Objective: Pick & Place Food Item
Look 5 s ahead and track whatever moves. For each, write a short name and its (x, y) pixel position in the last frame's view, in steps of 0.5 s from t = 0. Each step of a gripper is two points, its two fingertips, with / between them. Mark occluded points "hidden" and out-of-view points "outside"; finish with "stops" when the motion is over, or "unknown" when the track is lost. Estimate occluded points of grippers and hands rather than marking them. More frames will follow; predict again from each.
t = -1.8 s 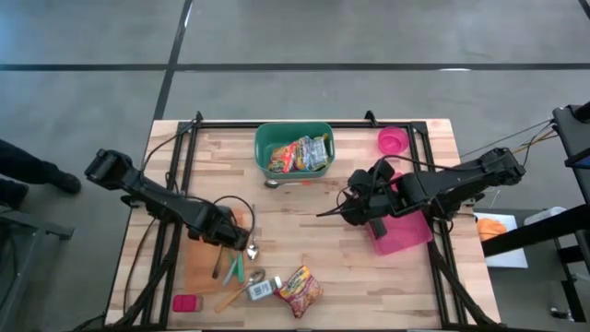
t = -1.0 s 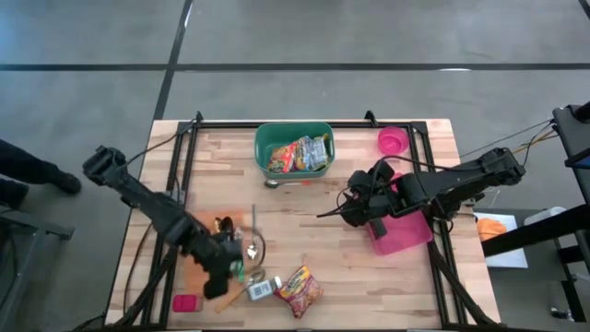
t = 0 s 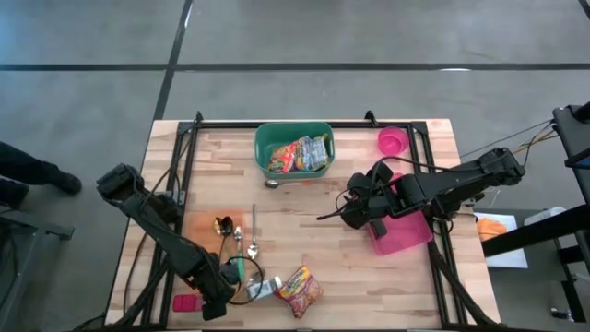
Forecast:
orange tray: (215, 252) (214, 240) (213, 232) (213, 224) (213, 222) stops
black spoon: (221, 247) (220, 238) (220, 229) (220, 220) stops
gold spoon with green handle: (230, 250) (229, 240) (228, 231) (227, 221) stops
silver spoon with light blue handle: (234, 255) (233, 244) (233, 236) (232, 227) stops
robot's left gripper: (217, 294)/(217, 294) (217, 280)/(217, 280) (218, 261)/(218, 261) (223, 266)/(223, 266) (235, 279)/(239, 285) (238, 290)/(241, 298) (237, 284)/(240, 292) (238, 286)/(239, 287) (238, 290)/(238, 290) (237, 285)/(237, 285) (238, 274)/(243, 282)

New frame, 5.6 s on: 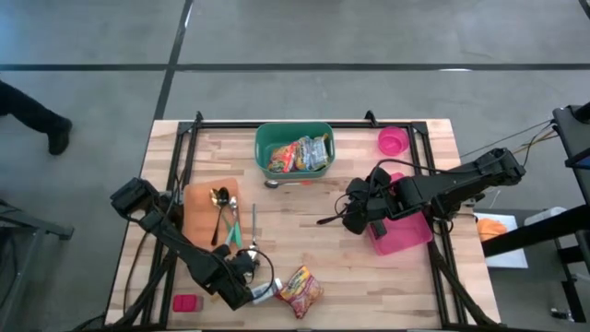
wooden-handled spoon: (238, 283) (237, 280) (237, 279) (233, 266) (230, 258) hidden hidden hidden (219, 212) stops
robot's left gripper: (239, 274)/(241, 278) (240, 278)/(240, 279) (242, 280)/(242, 280) (243, 278)/(243, 278) (243, 252)/(243, 252) (212, 217)/(212, 217) (218, 210)/(218, 210) (220, 207)/(220, 207) stops

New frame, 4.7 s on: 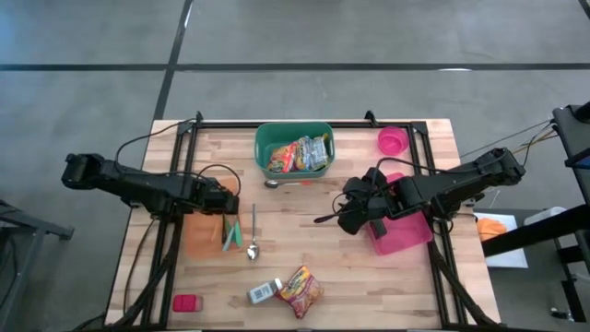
robot's left gripper: (220, 209)/(222, 209) (219, 209)/(225, 209) (232, 218)/(236, 222) (221, 257)/(219, 264) (214, 276)/(212, 283) (222, 295)/(217, 310) (191, 302)/(187, 317) (186, 296)/(186, 306) (189, 298)/(189, 307) (191, 289)/(188, 316) (190, 291)/(186, 321)

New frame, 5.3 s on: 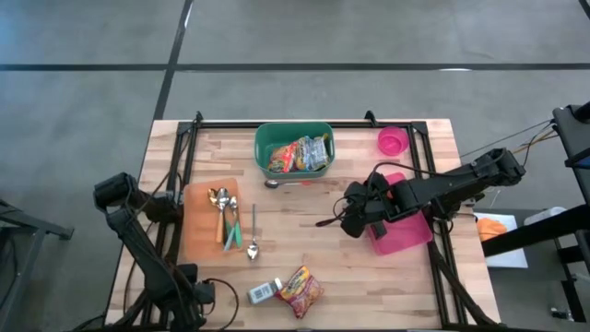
pink-lidded container: hidden hidden hidden hidden hidden (291, 211) (293, 210) (295, 209) (303, 192) (315, 163) (318, 157)
robot's left gripper: (189, 291)/(187, 319) (184, 293)/(184, 315) (186, 298)/(185, 313) (221, 261)/(225, 273) (278, 215)/(280, 228) (287, 207)/(289, 220) (290, 205)/(291, 218) (293, 207)/(294, 220) (294, 189)/(295, 212) (304, 153)/(305, 181) (308, 145)/(312, 172)
robot's right gripper: (343, 209)/(352, 194) (343, 209)/(352, 194) (341, 210)/(350, 195) (320, 237)/(319, 218) (316, 233)/(313, 214) (309, 216)/(307, 197) (299, 221)/(296, 202) (299, 216)/(297, 205) (306, 206)/(305, 194) (323, 163)/(322, 149) (318, 169)/(317, 155)

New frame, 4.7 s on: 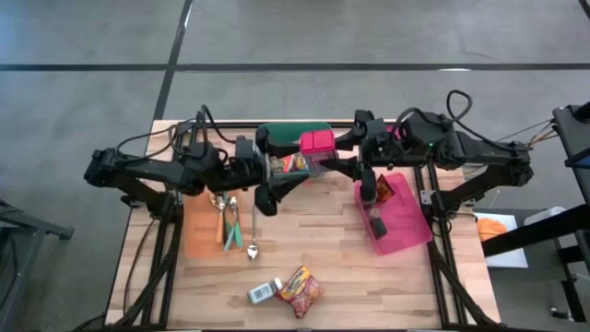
pink-lidded container: (319, 151) (318, 160) (315, 167) (310, 173) (310, 173) (304, 185) (299, 196) (301, 197) (303, 196) (311, 196) (351, 182)
robot's left gripper: (308, 146)/(311, 174) (310, 147)/(314, 175) (311, 150)/(313, 179) (311, 155)/(311, 182) (312, 163)/(311, 178) (299, 180)/(299, 192) (299, 191)/(299, 203) (302, 193)/(301, 205) (300, 194)/(300, 206) (299, 188)/(300, 214) (291, 193)/(294, 212)
robot's right gripper: (319, 164)/(319, 150) (321, 174)/(319, 159) (319, 182)/(316, 168) (314, 187)/(312, 172) (314, 187)/(312, 170) (320, 201)/(317, 178) (316, 201)/(313, 178) (305, 209)/(302, 187) (306, 207)/(304, 191) (316, 202)/(314, 186) (350, 187)/(353, 173)

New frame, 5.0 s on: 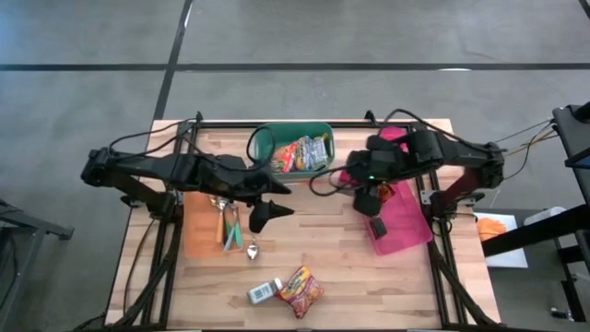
pink-lidded container: (351, 182) (395, 187) hidden hidden hidden hidden hidden hidden hidden hidden hidden
robot's left gripper: (291, 193)/(294, 212) (287, 190)/(289, 209) (287, 189)/(289, 207) (286, 188)/(289, 207) (284, 182)/(289, 200) (285, 183)/(289, 201) (284, 184)/(289, 201) (277, 217)/(281, 232) (281, 243)/(284, 254) (289, 261)/(292, 275) (296, 258)/(301, 269)
robot's right gripper: (350, 187)/(353, 173) (387, 190)/(395, 180) (399, 206)/(410, 199) (394, 208)/(406, 203) (389, 209)/(400, 205) (387, 210)/(398, 206) (383, 216)/(399, 207) (380, 219)/(396, 207) (377, 210)/(393, 198) (374, 208)/(390, 196) (371, 209)/(386, 197)

